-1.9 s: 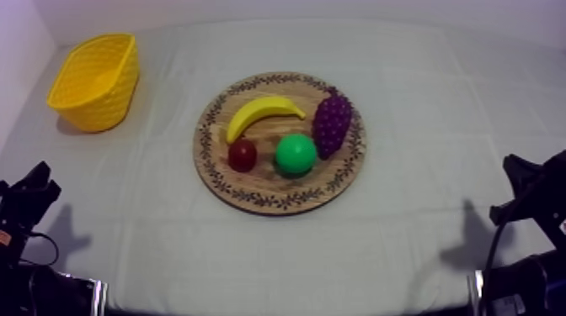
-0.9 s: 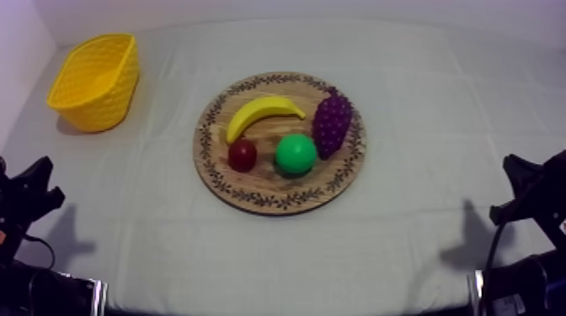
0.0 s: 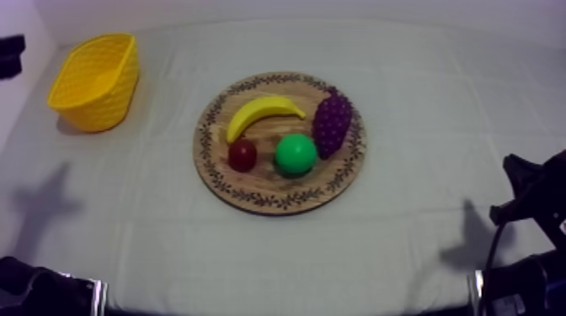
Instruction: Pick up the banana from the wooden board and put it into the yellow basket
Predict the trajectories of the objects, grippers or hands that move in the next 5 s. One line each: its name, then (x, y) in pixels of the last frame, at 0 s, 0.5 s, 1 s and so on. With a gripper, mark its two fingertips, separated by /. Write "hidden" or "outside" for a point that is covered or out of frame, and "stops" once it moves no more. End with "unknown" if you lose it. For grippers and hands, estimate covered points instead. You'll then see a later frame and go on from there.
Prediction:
yellow banana: (261, 111) (261, 111) (261, 111) (261, 111) (261, 111) (261, 111) (261, 111) (261, 111) (261, 111) (262, 110) (251, 94)
robot's left gripper: (21, 48)/(21, 48) outside outside (220, 33)/(220, 33) (224, 45)/(239, 61) (218, 34)/(249, 70) (232, 63)/(261, 96) (248, 91)/(272, 122) (253, 99)/(274, 125) (256, 105)/(270, 122) (250, 96)/(263, 108)

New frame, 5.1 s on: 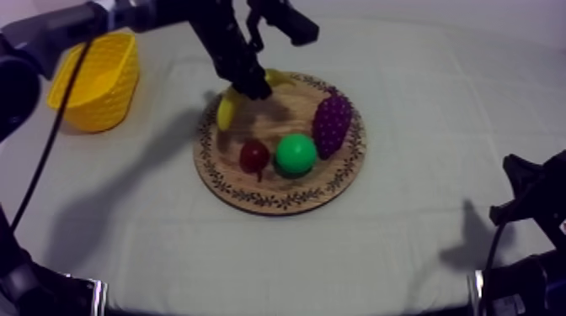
yellow banana: (249, 90) (171, 36) (89, 30) (80, 70) (83, 91) (87, 94) stops
robot's left gripper: (244, 87)/(257, 99) (164, 37)/(180, 48) (73, 26)/(90, 32) (62, 39)/(82, 46) (52, 40)/(77, 50) (36, 23)/(56, 27) (20, 43)/(25, 43) (23, 98)/(23, 98) (48, 150)/(48, 150) (58, 169)/(58, 169) (62, 171)/(62, 171)

